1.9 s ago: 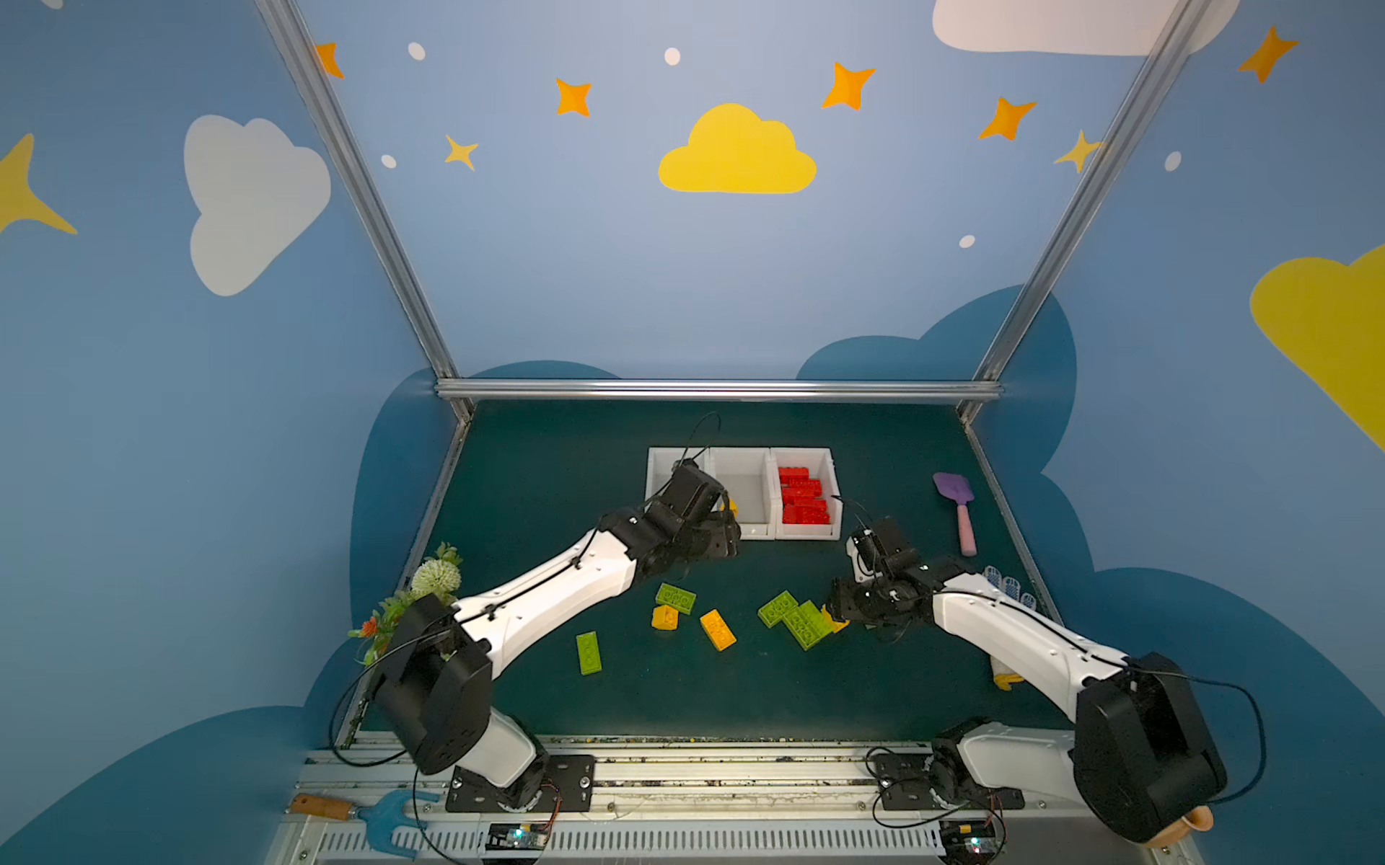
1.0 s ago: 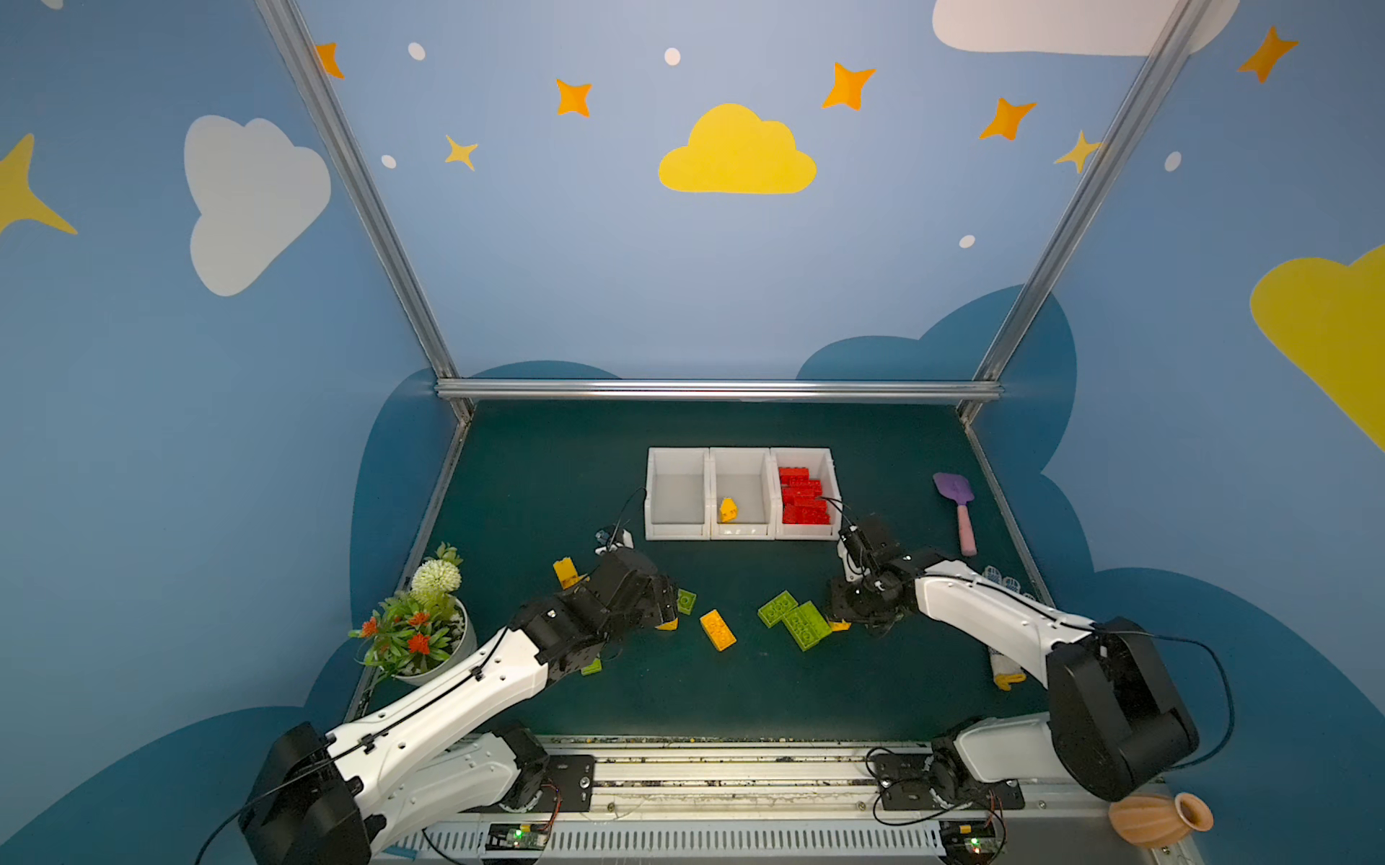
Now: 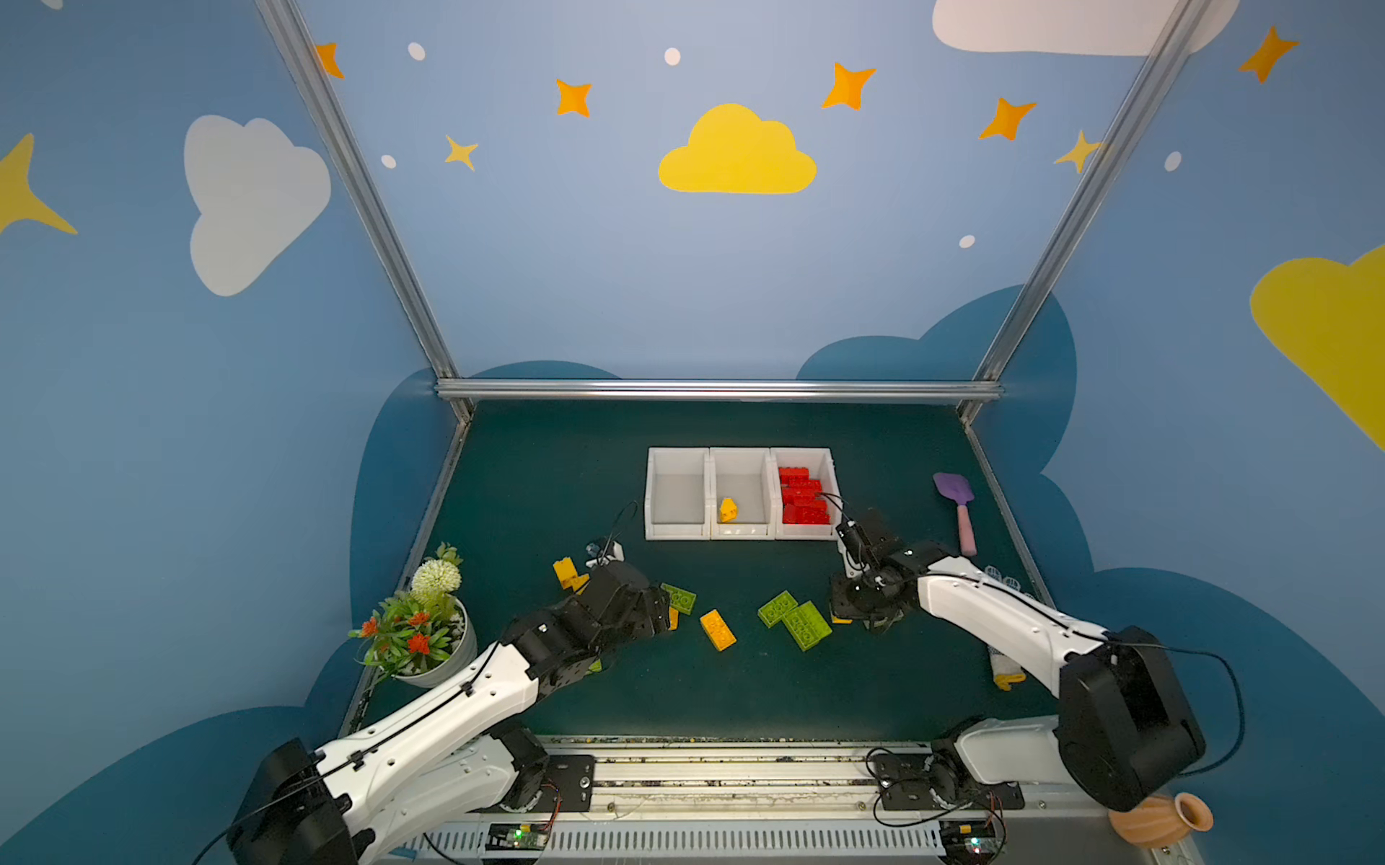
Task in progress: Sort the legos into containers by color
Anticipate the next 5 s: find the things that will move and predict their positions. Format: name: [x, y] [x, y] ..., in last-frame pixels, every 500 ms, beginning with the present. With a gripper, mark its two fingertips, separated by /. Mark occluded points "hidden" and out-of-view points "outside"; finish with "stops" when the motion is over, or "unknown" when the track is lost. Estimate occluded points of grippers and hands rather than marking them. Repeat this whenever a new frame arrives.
small yellow brick: [842, 614] [802, 547] [760, 498] [748, 492] stops
left gripper: [667, 629]/[664, 597] [661, 635]/[659, 604] [664, 641]/[658, 611] [671, 639]/[665, 610] [683, 633]/[668, 610] [686, 628]/[667, 610] [683, 627]/[665, 610] [682, 627]/[664, 610] [687, 615]/[670, 598] [707, 557]/[690, 541] [727, 520]/[709, 510]
right gripper: [833, 612]/[840, 595] [795, 545]/[804, 530] [753, 496]/[760, 481] [734, 481]/[741, 459] [757, 503]/[762, 475] [788, 550]/[789, 520] [798, 565]/[798, 533] [804, 567]/[802, 534] [807, 579]/[806, 546] [809, 602]/[809, 570] [813, 612]/[812, 578]

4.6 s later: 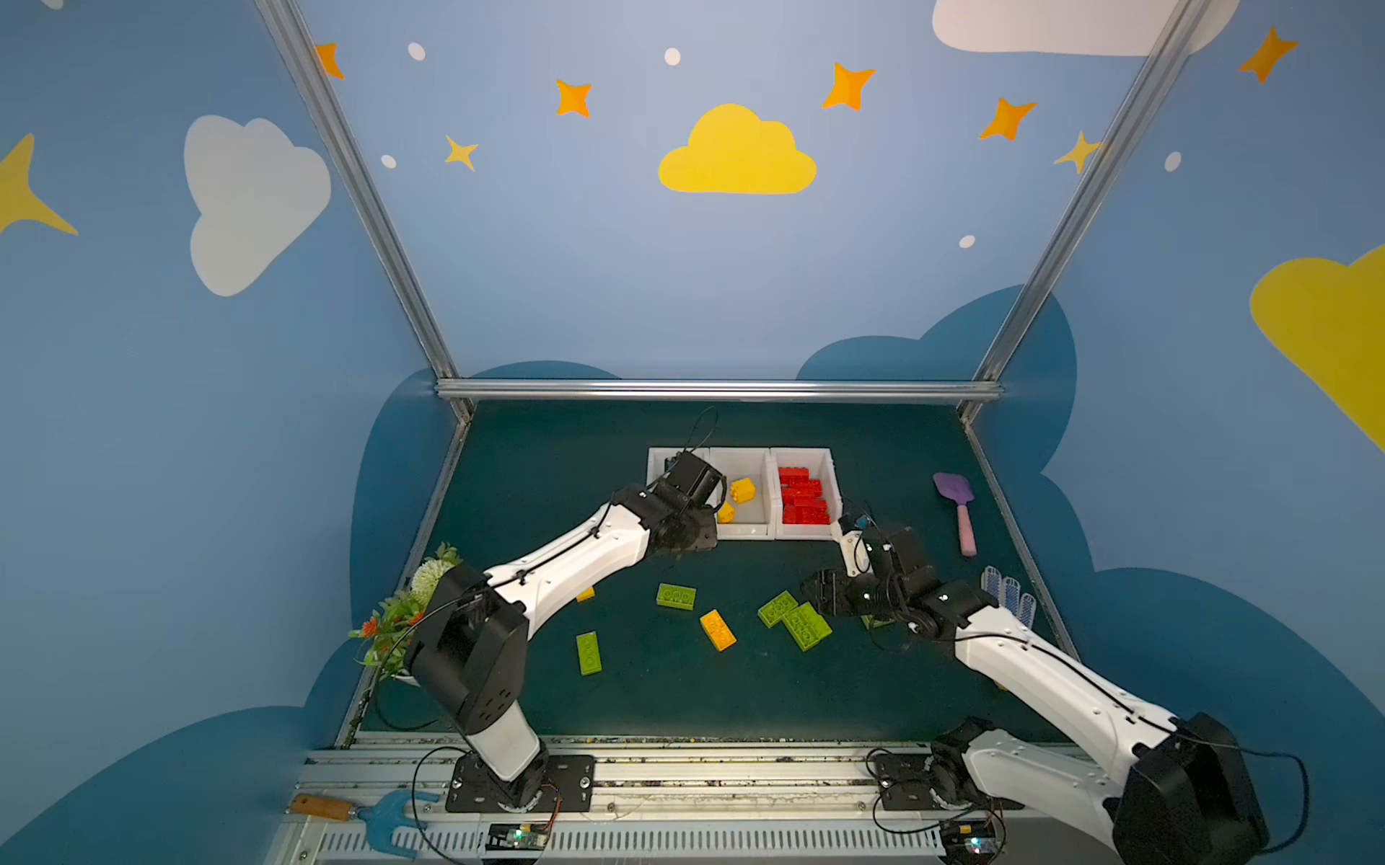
left gripper: [712, 543]/[695, 528] [731, 514]/[712, 505] [749, 486]/[730, 482] [755, 480]/[726, 476] [710, 493]/[702, 461] [643, 542]/[635, 502] [607, 598]/[600, 556] [592, 621]/[585, 577] stops
right gripper: [809, 608]/[809, 575] [813, 613]/[812, 579] [817, 617]/[815, 583] [799, 633]/[797, 601] [768, 660]/[757, 630] [738, 679]/[723, 645] [722, 678]/[707, 645] [720, 666]/[705, 636] [725, 648]/[711, 621] [735, 621]/[722, 597] [753, 559]/[743, 535]

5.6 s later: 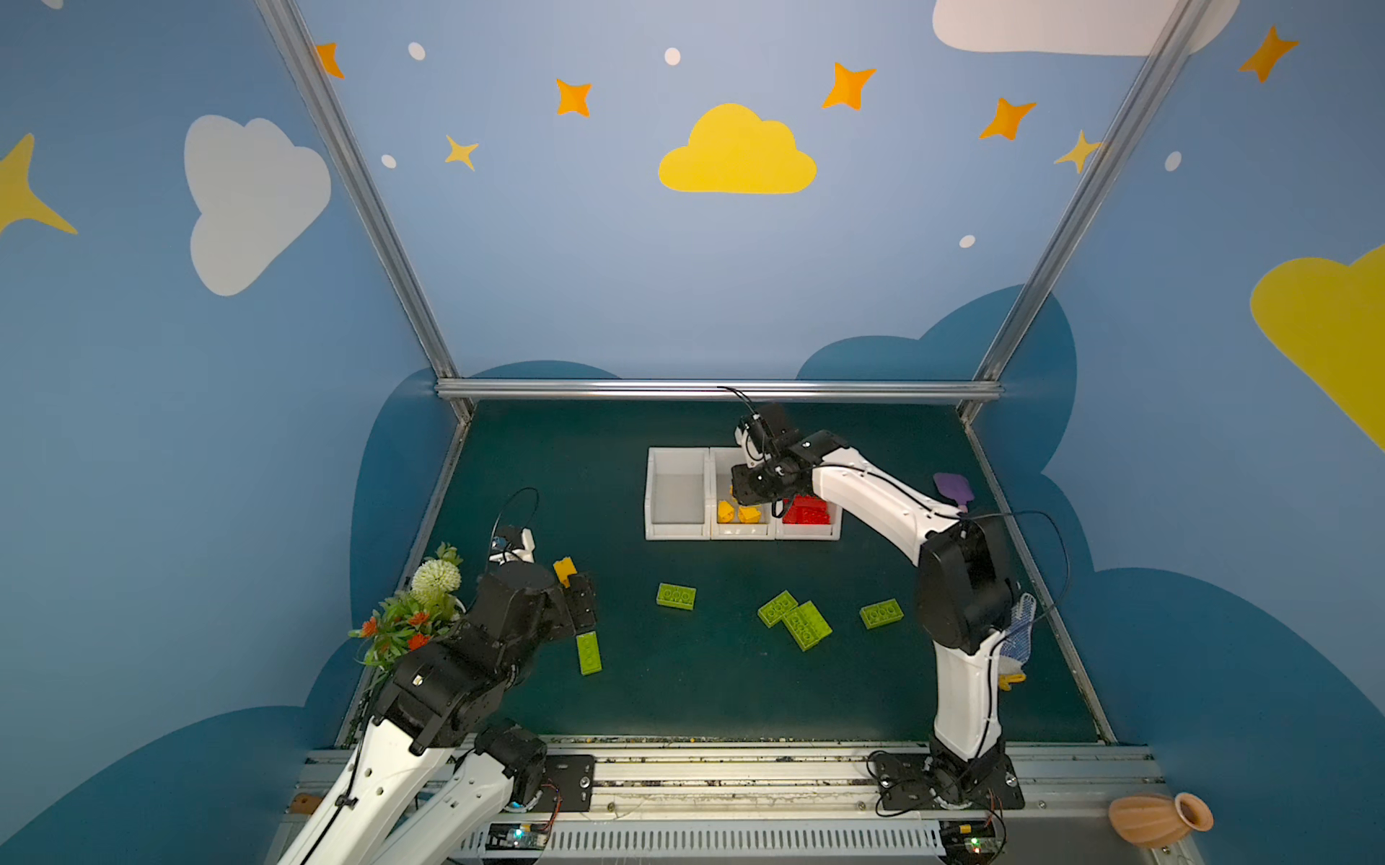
small yellow brick: hidden [582, 586] hidden hidden hidden hidden hidden hidden hidden hidden [751, 491]
left gripper: [595, 621]/[586, 577] [606, 623]/[599, 582] [612, 614]/[596, 583] [617, 605]/[593, 583] [619, 593]/[593, 576] [620, 583]/[596, 570] [624, 580]/[603, 567] [637, 562]/[618, 550] [688, 508]/[671, 498] [740, 487]/[723, 479] [754, 479]/[730, 474]
right gripper: [738, 500]/[734, 478] [734, 480]/[729, 454] [755, 524]/[747, 497] [775, 568]/[764, 540] [774, 608]/[765, 580] [770, 608]/[761, 580] [766, 610]/[757, 584] [767, 609]/[759, 583] [776, 612]/[768, 583] [786, 624]/[779, 593] [787, 627]/[781, 594]

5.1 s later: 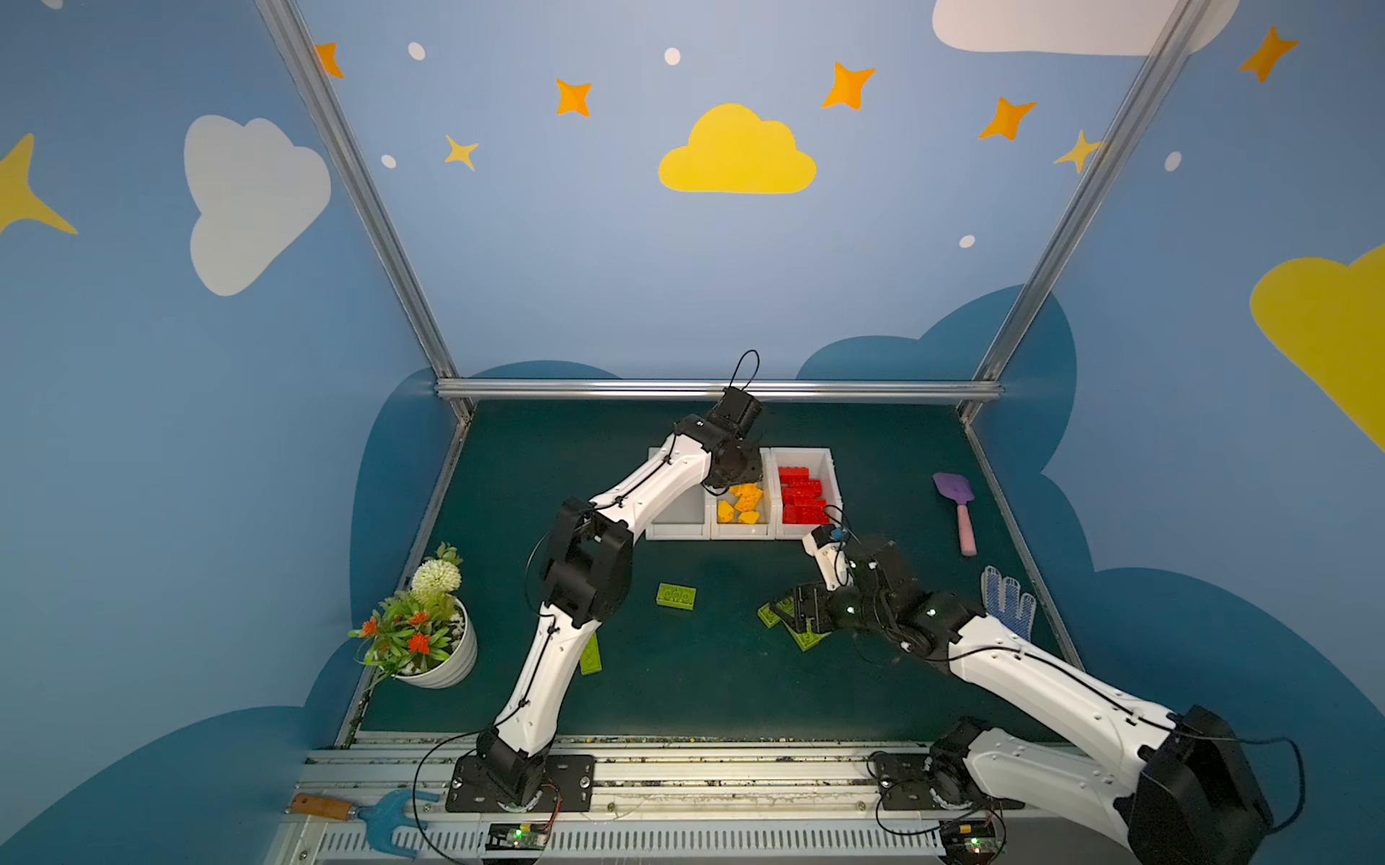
long yellow brick: hidden [567, 573] [567, 573] hidden hidden hidden hidden hidden hidden [734, 490] [729, 492]
left gripper: [757, 478]/[731, 474] [730, 471]/[712, 447] [660, 502]/[649, 460] [597, 559]/[582, 514] [556, 604]/[539, 560] [545, 619]/[528, 573] [556, 616]/[539, 569] [603, 597]/[586, 555] [619, 615]/[602, 583] [617, 634]/[593, 612] [611, 654]/[583, 640]
right gripper: [788, 627]/[781, 595] [771, 626]/[759, 597] [708, 617]/[694, 590] [619, 602]/[606, 572] [553, 594]/[540, 563] [550, 602]/[538, 576] [572, 594]/[564, 573] [665, 564]/[659, 542] [749, 511]/[743, 488] [740, 493]/[738, 471] [736, 485]/[733, 458]

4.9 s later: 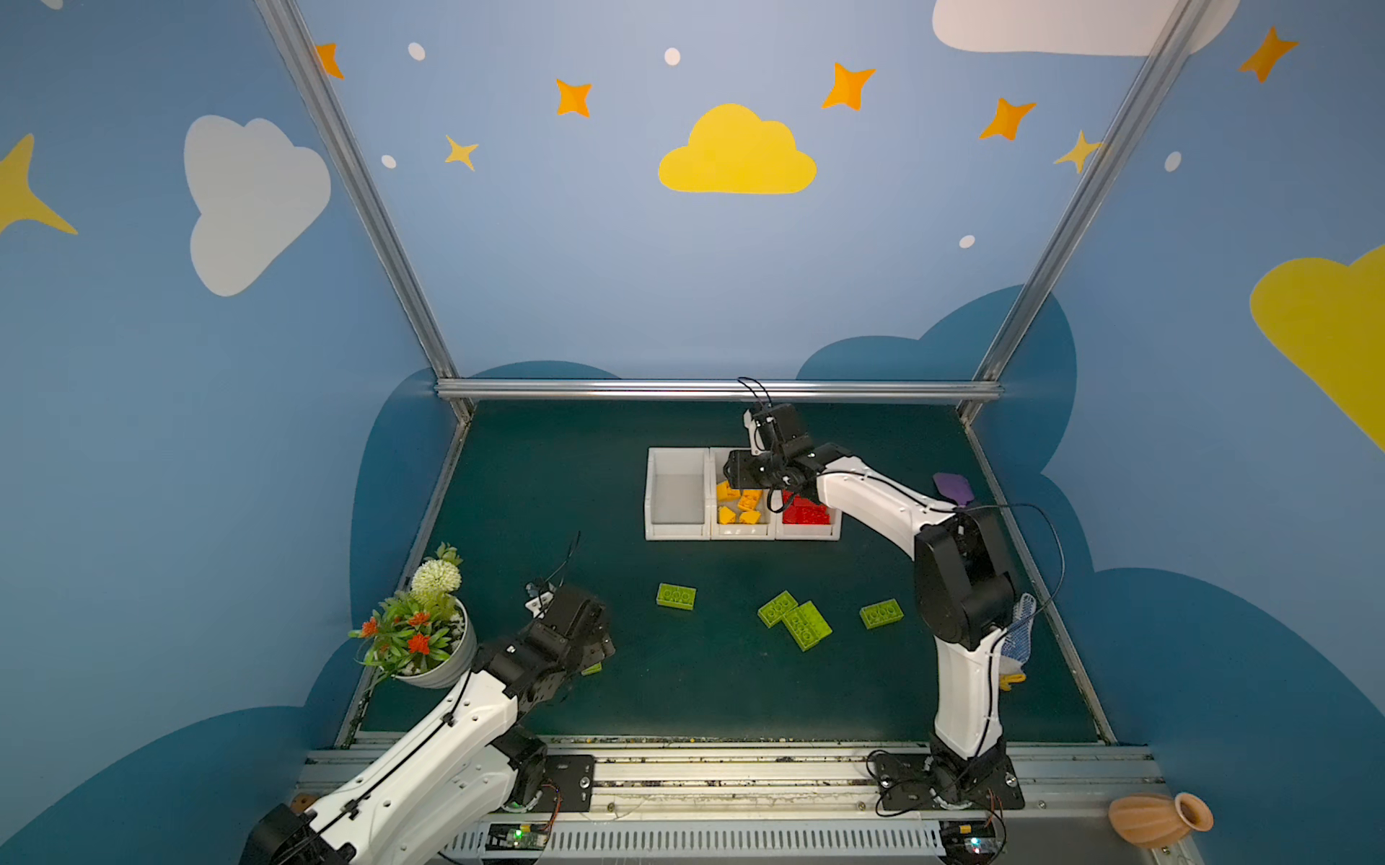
green brick: [589, 653] hidden hidden hidden hidden [686, 482] [683, 487] [679, 500] stops
left gripper: [610, 653]/[582, 638] [615, 657]/[584, 647] [618, 656]/[593, 645] [626, 641]/[607, 630] [653, 585]/[634, 575] [683, 513]/[663, 507] [700, 478]/[672, 476] [697, 482]/[670, 469] [668, 512]/[653, 479] [618, 577]/[606, 534] [580, 621]/[581, 567]
right gripper: [729, 484]/[727, 458] [764, 487]/[757, 456] [812, 556]/[804, 523] [821, 585]/[815, 551] [815, 599]/[809, 567] [813, 601]/[805, 568] [811, 602]/[802, 569] [798, 603]/[787, 573] [762, 602]/[747, 575] [718, 598]/[701, 575] [690, 599]/[671, 577]

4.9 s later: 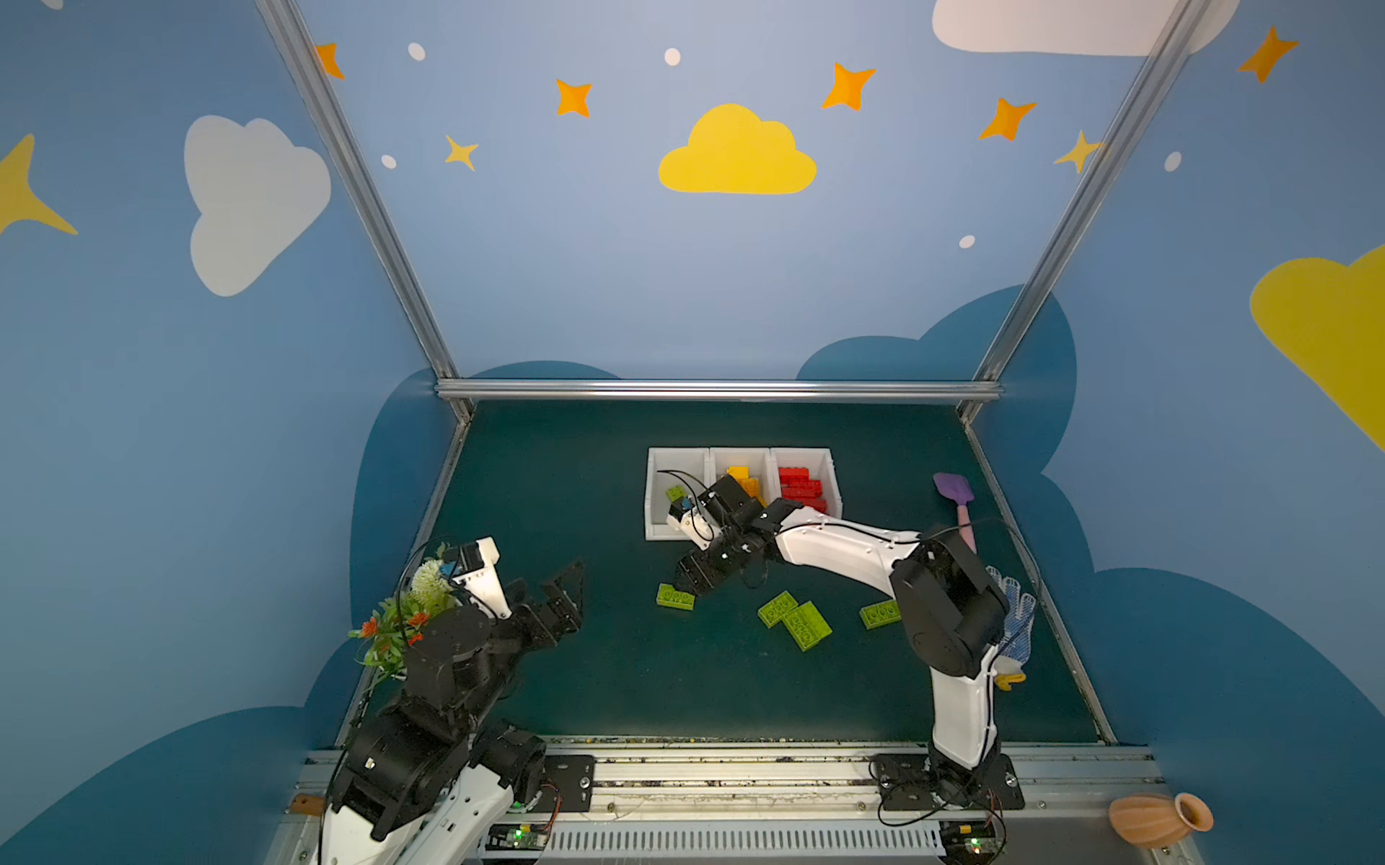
green brick: [675, 597] [675, 597] [673, 597] [681, 573] [686, 514] [676, 513] stops
left gripper: [580, 621]/[582, 567] [578, 621]/[576, 567] [574, 610]/[568, 558] [574, 610]/[567, 558] [579, 610]/[573, 559] [586, 610]/[580, 562] [617, 604]/[620, 558] [680, 621]/[689, 579] [734, 646]/[747, 610] [767, 651]/[787, 615] [780, 644]/[801, 612]
right gripper: [692, 595]/[673, 573] [682, 614]/[662, 593] [684, 618]/[668, 599] [692, 594]/[679, 575] [692, 532]/[677, 511] [680, 508]/[665, 484] [694, 500]/[681, 470] [798, 548]/[785, 517] [855, 573]/[857, 540] [865, 576]/[872, 541] [866, 575]/[872, 541]

